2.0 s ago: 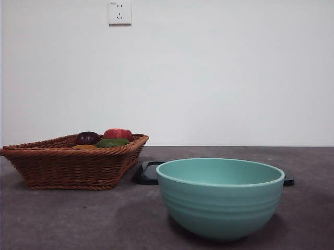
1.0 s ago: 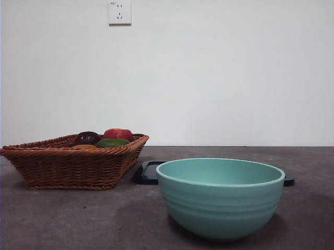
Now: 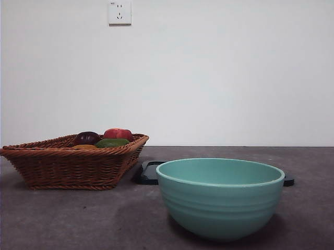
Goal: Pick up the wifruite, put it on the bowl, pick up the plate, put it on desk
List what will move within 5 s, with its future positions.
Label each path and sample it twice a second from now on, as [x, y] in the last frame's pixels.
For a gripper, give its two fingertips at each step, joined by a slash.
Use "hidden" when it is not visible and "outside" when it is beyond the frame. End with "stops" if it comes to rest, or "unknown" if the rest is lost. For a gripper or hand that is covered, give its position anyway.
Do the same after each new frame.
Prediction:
left gripper: outside outside outside outside outside outside outside outside [2, 50]/[50, 34] [27, 102]/[83, 92] [47, 151]/[101, 143]

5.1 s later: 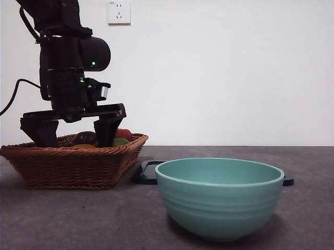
orange fruit: [83, 159] [80, 158] [80, 95] [113, 37] [180, 72] [223, 162] [222, 193] [221, 196] [223, 201] stops
left gripper: [53, 165]/[106, 158] [66, 160]/[93, 157] [63, 92]/[100, 96] [91, 36]/[139, 39] [156, 73]/[211, 74] [199, 160]/[256, 167] [198, 190]/[252, 197] [196, 173]/[262, 177] [180, 89]/[261, 86] [157, 7]/[235, 0] outside

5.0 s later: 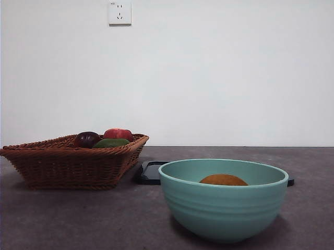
orange fruit: [223, 201] [223, 201] [223, 201] [223, 201] [223, 201] [210, 200] [206, 197] hidden [195, 153] hidden hidden
teal bowl: [223, 199] [223, 199] [223, 199] [223, 199] [223, 199] [223, 199] [222, 195] [221, 149] [209, 143] [203, 155] [202, 158]
right gripper: outside outside outside [252, 64]/[314, 94] [247, 128]/[311, 139] [250, 182]/[296, 181] [256, 185]/[274, 183] [254, 140]/[261, 139] [236, 136]/[242, 136] [219, 121]/[240, 124] [207, 81]/[250, 90]

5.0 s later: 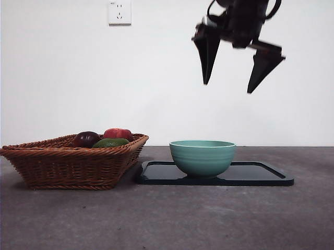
left gripper: outside outside outside outside outside outside [132, 57]/[187, 39] [169, 108]/[219, 102] [180, 143]/[229, 143] [182, 154]/[227, 154] [185, 161]/[219, 162]
right gripper: [206, 84]/[249, 93] [228, 0]/[275, 5] outside outside outside outside outside outside outside outside outside

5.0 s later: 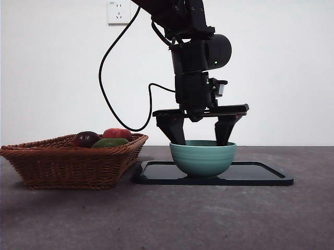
orange fruit: hidden hidden [187, 100] [158, 48] [52, 27] [59, 106] [72, 154] [70, 155] [73, 158] stops
left gripper: [185, 161]/[219, 162] [188, 158]/[214, 159] [174, 98]/[204, 98] [145, 46]/[176, 45] [39, 22]/[74, 28] [46, 104]/[81, 104] [60, 150]/[90, 151] [53, 154]/[94, 154] [55, 102]/[103, 98] outside outside

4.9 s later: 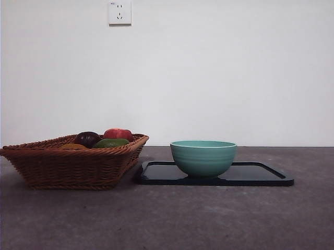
teal bowl: [203, 158] [203, 158] [203, 158] [203, 158] [203, 158] [203, 158] [208, 157] [218, 133] [231, 170] [213, 193] [215, 196]
right gripper: outside outside outside [228, 51]/[280, 67] [211, 103]/[257, 111] [217, 148]/[254, 153] [234, 151]/[238, 151] [247, 125]/[251, 125] [263, 156]/[269, 154] [239, 168]/[253, 166] [221, 134]/[261, 140]

